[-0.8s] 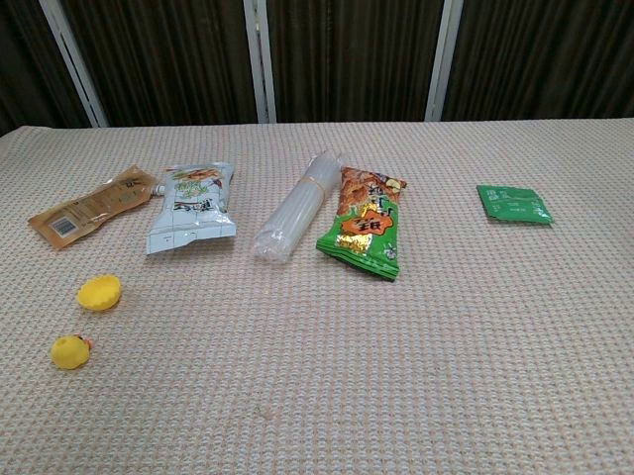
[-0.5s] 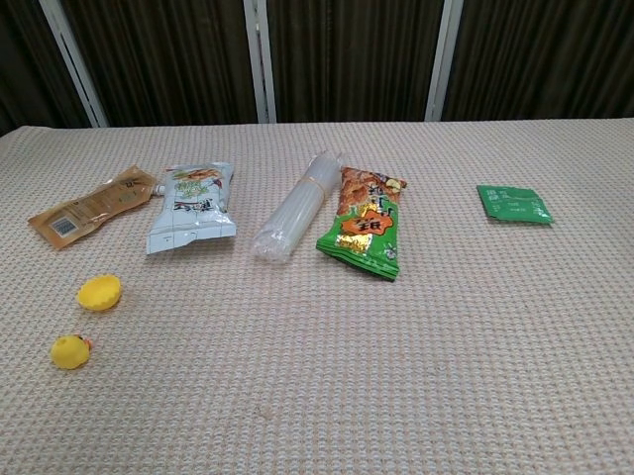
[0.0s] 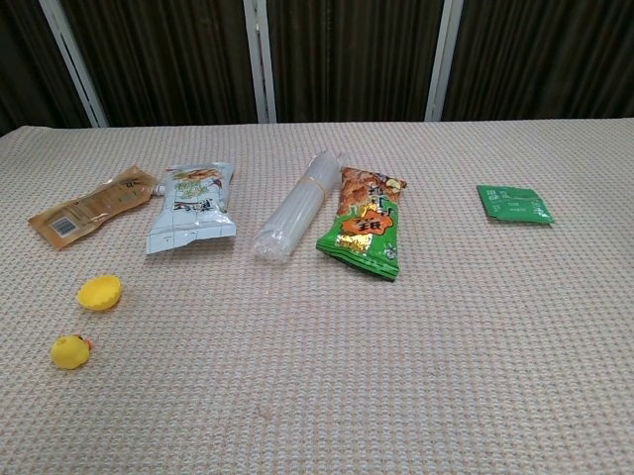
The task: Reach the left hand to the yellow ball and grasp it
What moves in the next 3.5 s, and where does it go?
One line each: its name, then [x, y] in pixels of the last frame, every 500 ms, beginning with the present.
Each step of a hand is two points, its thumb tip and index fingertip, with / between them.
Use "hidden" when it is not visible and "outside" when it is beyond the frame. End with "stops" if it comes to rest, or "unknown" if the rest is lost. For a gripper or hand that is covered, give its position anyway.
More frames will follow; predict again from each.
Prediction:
yellow toy chick ball: [70, 351] [70, 351] [70, 351] [70, 351] [68, 346] [74, 302] [84, 271] [86, 277]
left robot hand: outside outside [9, 367]/[39, 306] [50, 369]/[71, 322] [59, 361]/[73, 325] [70, 316]/[81, 284] [81, 283]/[89, 254] [83, 288]/[91, 261]

